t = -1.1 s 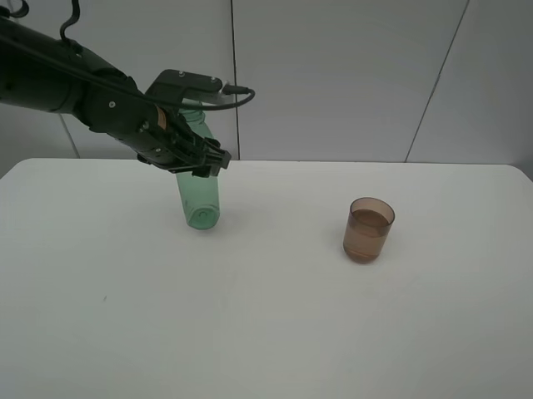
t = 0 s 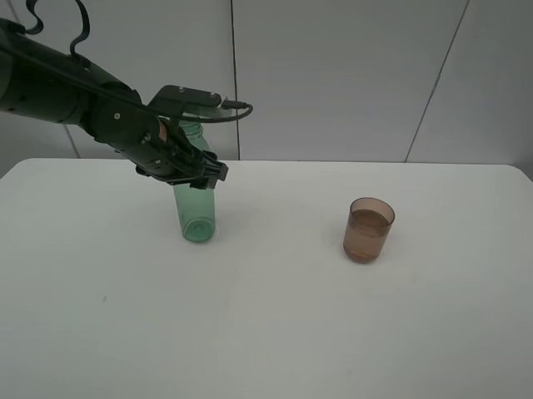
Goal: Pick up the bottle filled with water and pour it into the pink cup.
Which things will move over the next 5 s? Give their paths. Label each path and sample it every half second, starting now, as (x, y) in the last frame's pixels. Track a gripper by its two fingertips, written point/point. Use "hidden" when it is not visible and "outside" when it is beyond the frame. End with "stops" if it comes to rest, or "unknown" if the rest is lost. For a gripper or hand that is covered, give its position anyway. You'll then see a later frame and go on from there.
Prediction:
green plastic bottle: (193, 180) (191, 183) (190, 185) (190, 186) (189, 187) (186, 189) (183, 190) (181, 193) (179, 196) (176, 199) (175, 199)
black robot gripper: (172, 180)/(210, 187) (170, 183)/(208, 190) (169, 185)/(207, 192) (168, 185)/(207, 193) (167, 185)/(207, 193) (164, 186)/(205, 195) (161, 186)/(203, 196) (154, 190)/(199, 200) (147, 193)/(196, 203) (141, 194)/(193, 203) outside

